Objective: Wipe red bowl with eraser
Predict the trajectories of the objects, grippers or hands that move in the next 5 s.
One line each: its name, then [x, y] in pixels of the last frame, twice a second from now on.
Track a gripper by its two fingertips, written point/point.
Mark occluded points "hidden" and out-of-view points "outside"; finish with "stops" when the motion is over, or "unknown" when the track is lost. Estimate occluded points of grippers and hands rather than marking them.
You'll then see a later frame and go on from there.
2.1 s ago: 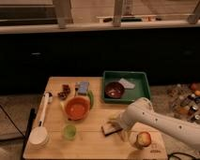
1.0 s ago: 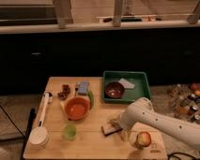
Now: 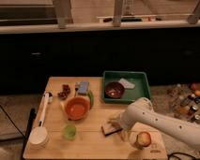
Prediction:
whiteboard eraser: [112, 129] [111, 130] [110, 131] [109, 131] [108, 131] [108, 130] [107, 128] [105, 126] [102, 124] [99, 121] [95, 119]
robot's right gripper: [124, 138]/[111, 120] [121, 135]/[113, 123] [124, 137]/[112, 121] [118, 136]/[104, 118] [115, 133]/[103, 120] [111, 128]/[108, 125] [112, 128]/[111, 127] [112, 127]/[111, 126] [111, 121]/[110, 120] [110, 119]/[109, 118] [107, 116]/[106, 115]

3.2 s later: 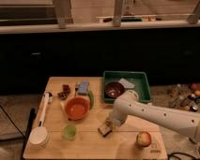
whiteboard eraser: [107, 128] [103, 125] [100, 123] [97, 120] [94, 118] [91, 115] [88, 113] [85, 110] [82, 108] [79, 105] [76, 103]
robot's right gripper: [112, 128]/[111, 127] [111, 125]/[110, 124] [111, 120]/[110, 119] [109, 117]/[108, 116] [105, 115]/[104, 114] [99, 112]/[98, 111] [92, 110]/[91, 109] [86, 107]/[85, 106] [81, 104]/[80, 103] [79, 101]/[78, 101] [78, 100]/[77, 99]

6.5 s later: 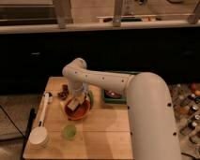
whiteboard eraser: [74, 104] [74, 104] [72, 103] [67, 106] [72, 111] [72, 107] [72, 104] [69, 105] [72, 109] [78, 105] [81, 102]
robot's right gripper: [77, 101]/[76, 101] [76, 101]/[75, 100] [73, 101]/[72, 100] [68, 104]/[67, 103] [73, 107]/[72, 106] [79, 105]/[78, 104] [78, 99]/[77, 99] [71, 102]/[69, 102] [74, 107]/[73, 106] [82, 106]/[81, 106] [83, 99]/[82, 99]

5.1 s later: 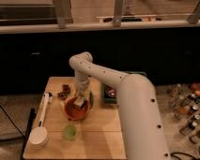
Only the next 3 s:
whiteboard eraser: [81, 101] [72, 102] [69, 108] [78, 109] [80, 107] [77, 103] [74, 101]
red bowl: [77, 108] [79, 106] stops
robot's right gripper: [82, 99]/[81, 98] [73, 100]/[72, 100] [70, 105]/[68, 104] [80, 106]/[79, 106] [85, 103]/[84, 103] [83, 98]/[82, 97] [75, 100]/[73, 99]

